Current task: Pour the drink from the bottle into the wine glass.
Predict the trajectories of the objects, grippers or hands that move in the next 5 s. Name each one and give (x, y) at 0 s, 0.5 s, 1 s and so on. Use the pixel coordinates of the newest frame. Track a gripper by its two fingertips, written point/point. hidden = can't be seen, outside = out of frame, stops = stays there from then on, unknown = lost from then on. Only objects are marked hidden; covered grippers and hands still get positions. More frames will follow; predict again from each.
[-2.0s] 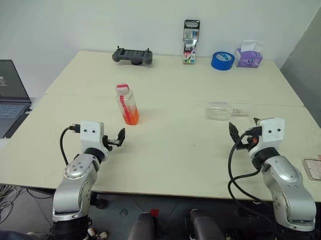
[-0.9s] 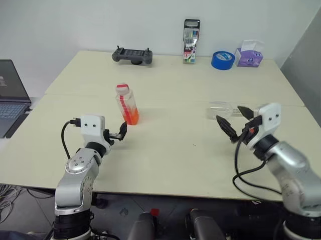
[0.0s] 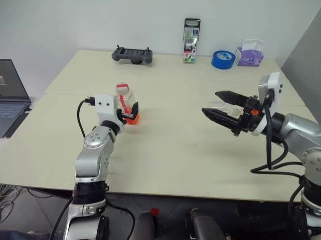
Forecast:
clear bottle with orange drink: (128, 106) (128, 106) (128, 106) (131, 106) (133, 106) (136, 106) (134, 102) (128, 104) stops
white bottle cap with red stripe: (122, 89) (122, 89) (122, 89) (125, 88) (129, 88) (132, 88) (130, 83) (122, 88) (123, 88) (122, 88) (124, 86)
left gripper: (113, 102)/(137, 101) (114, 98)/(138, 98) (115, 97)/(137, 97) (121, 97)/(137, 99) (124, 97)/(139, 99) (127, 97)/(142, 99) (124, 93)/(139, 94) (118, 97)/(133, 97) (115, 101)/(135, 101) (116, 95)/(139, 97) (119, 93)/(139, 95)
right gripper: (202, 109)/(215, 93) (200, 108)/(214, 92) (201, 109)/(215, 94) (200, 107)/(215, 92) (199, 104)/(215, 90) (197, 101)/(215, 87) (199, 88)/(219, 74) (197, 93)/(216, 77) (198, 95)/(216, 79) (198, 93)/(217, 78) (199, 93)/(218, 77)

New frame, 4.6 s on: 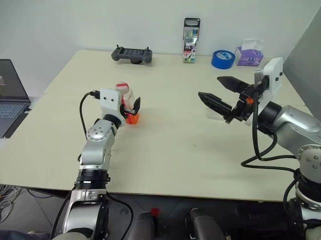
clear bottle with orange drink: (128, 104) (130, 103) (142, 102) (186, 105) (193, 110) (190, 128) (186, 140) (184, 128) (188, 121) (187, 123) (183, 128)
white bottle cap with red stripe: (122, 88) (125, 86) (138, 84) (187, 85) (196, 91) (192, 110) (189, 123) (186, 111) (189, 104) (188, 106) (184, 111)
left gripper: (116, 95)/(140, 97) (119, 93)/(138, 94) (133, 91)/(148, 93) (182, 91)/(194, 101) (191, 99)/(199, 110) (191, 115)/(197, 129) (190, 125)/(195, 141) (186, 114)/(193, 127) (188, 107)/(196, 120) (187, 109)/(194, 122) (184, 114)/(191, 129)
right gripper: (198, 93)/(217, 77) (199, 92)/(218, 77) (198, 91)/(217, 76) (188, 87)/(207, 72) (178, 93)/(197, 79) (181, 105)/(190, 93) (188, 114)/(191, 101) (202, 109)/(214, 92) (179, 109)/(197, 95) (180, 108)/(190, 98) (183, 117)/(186, 101)

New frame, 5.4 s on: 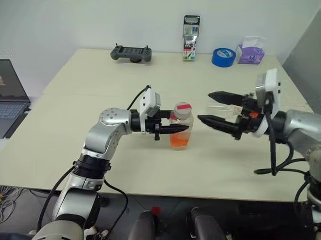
clear bottle with orange drink: (181, 127) (184, 125) (185, 125) (190, 132) (190, 130) (189, 130) (189, 130) (188, 130) (189, 130) (189, 127) (190, 127)
white bottle cap with red stripe: (183, 110) (186, 107) (186, 107) (193, 116) (193, 113) (192, 112) (191, 112) (190, 112) (190, 112) (192, 109) (198, 103)
left gripper: (183, 113)/(190, 127) (186, 111)/(193, 125) (186, 111)/(193, 125) (193, 119)/(198, 134) (193, 117)/(199, 132) (192, 116)/(198, 131) (192, 116)/(198, 131) (191, 116)/(197, 131) (191, 116)/(197, 131) (192, 114)/(198, 129) (192, 113)/(199, 128)
right gripper: (197, 116)/(208, 94) (173, 113)/(190, 94) (177, 110)/(187, 100) (196, 124)/(195, 106) (183, 118)/(193, 99) (180, 115)/(192, 99) (189, 119)/(199, 101) (197, 124)/(205, 102) (195, 125)/(204, 102) (183, 114)/(195, 96) (191, 104)/(200, 94)

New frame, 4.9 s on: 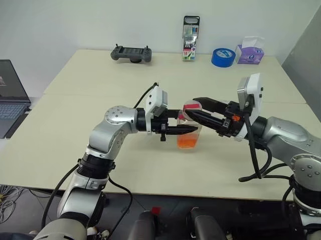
clear bottle with orange drink: (190, 127) (190, 127) (190, 125) (186, 119) (181, 113) (152, 98) (127, 89) (129, 94) stops
white bottle cap with red stripe: (192, 109) (224, 82) (252, 146) (252, 147) (251, 148) (253, 148) (254, 148) (253, 147) (253, 147) (255, 148) (252, 147)
left gripper: (192, 113)/(199, 128) (192, 113)/(198, 128) (192, 113)/(199, 127) (186, 107)/(195, 120) (179, 101)/(190, 112) (145, 88)/(158, 93) (116, 79)/(131, 80) (117, 87)/(135, 87) (114, 96)/(137, 96) (116, 119)/(139, 123) (147, 116)/(161, 131)
right gripper: (185, 110)/(193, 99) (217, 80)/(227, 75) (248, 142)/(260, 139) (236, 133)/(252, 123) (223, 124)/(243, 108) (208, 115)/(225, 95) (196, 108)/(210, 86) (196, 106)/(212, 85) (197, 104)/(214, 85) (208, 122)/(226, 104) (231, 123)/(240, 104)

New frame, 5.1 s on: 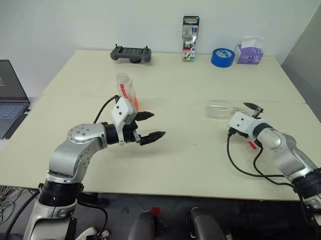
clear wine glass: (228, 110) (228, 110) (227, 109) (210, 95) (189, 80) (193, 96) (186, 98) (173, 100) stops
left gripper: (154, 115)/(166, 132) (155, 115)/(167, 132) (156, 116)/(169, 133) (149, 122)/(163, 137) (137, 129)/(152, 142) (137, 131)/(153, 145) (133, 134)/(150, 146) (125, 138)/(142, 148) (122, 137)/(140, 149) (127, 133)/(144, 145) (121, 121)/(140, 129)
right gripper: (236, 122)/(243, 103) (237, 118)/(244, 97) (239, 114)/(244, 99) (217, 102)/(220, 98) (188, 94)/(193, 92) (190, 109)/(195, 107) (184, 111)/(189, 109) (171, 112)/(175, 111) (161, 119)/(176, 110) (169, 121)/(184, 113) (205, 138)/(221, 122)

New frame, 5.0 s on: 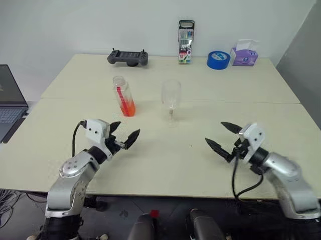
clear bottle with orange drink: (124, 97) (127, 95) (127, 95) (127, 95) (127, 95) (127, 95) (127, 95) (126, 95) (133, 74) (149, 59) (151, 66)
left gripper: (121, 121)/(140, 129) (110, 109)/(131, 113) (112, 97)/(133, 100) (115, 94)/(137, 96) (116, 99)/(139, 100) (116, 100)/(139, 101) (116, 98)/(139, 99) (118, 97)/(134, 98) (125, 75)/(139, 80) (141, 57)/(151, 67) (145, 58)/(149, 71)
right gripper: (205, 138)/(221, 122) (196, 140)/(207, 116) (190, 137)/(201, 115) (191, 134)/(203, 113) (190, 127)/(204, 104) (191, 128)/(205, 106) (192, 127)/(206, 106) (193, 126)/(208, 106) (195, 108)/(214, 91) (193, 101)/(213, 87) (191, 103)/(210, 88)

